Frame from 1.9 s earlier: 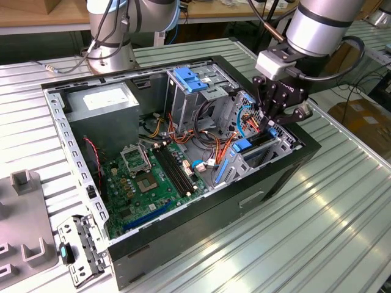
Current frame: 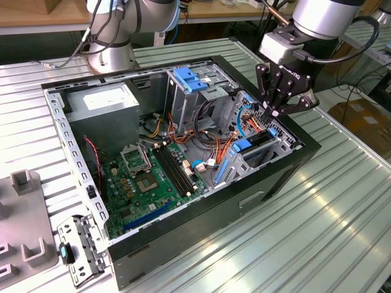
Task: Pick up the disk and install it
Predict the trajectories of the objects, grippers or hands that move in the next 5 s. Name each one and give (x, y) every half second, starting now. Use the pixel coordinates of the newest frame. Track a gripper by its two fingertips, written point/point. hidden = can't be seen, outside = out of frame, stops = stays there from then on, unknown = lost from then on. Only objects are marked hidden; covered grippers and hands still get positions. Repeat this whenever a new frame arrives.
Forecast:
gripper: (269, 118)/(269, 118) (268, 118)/(268, 118) (265, 119)/(265, 119) (265, 118)/(266, 118) (265, 114)/(265, 114) (262, 108)/(262, 108) (260, 105)/(260, 105) (257, 102)/(257, 102) (257, 101)/(257, 101) (256, 101)/(257, 101) (254, 99)/(259, 103)

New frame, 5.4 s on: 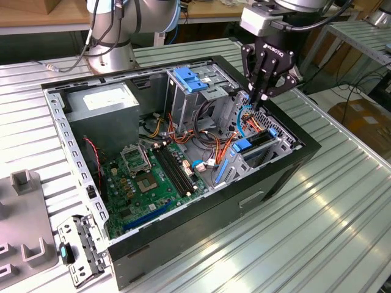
gripper: (254, 101)/(259, 105) (256, 106)/(261, 109) (256, 106)/(262, 110) (257, 105)/(262, 109) (258, 101)/(263, 105) (258, 101)/(263, 105) (256, 107)/(261, 111) (257, 112)/(260, 113) (256, 115)/(258, 117) (253, 117)/(255, 119) (253, 118)/(255, 120)

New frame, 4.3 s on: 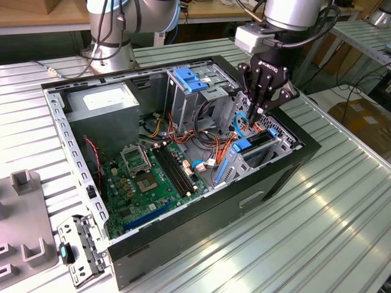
gripper: (253, 117)/(255, 119) (252, 118)/(254, 120) (255, 121)/(257, 123) (256, 123)/(258, 124) (256, 123)/(258, 125) (257, 124)/(259, 126) (257, 124)/(259, 126) (257, 125)/(259, 127) (258, 126)/(260, 128) stops

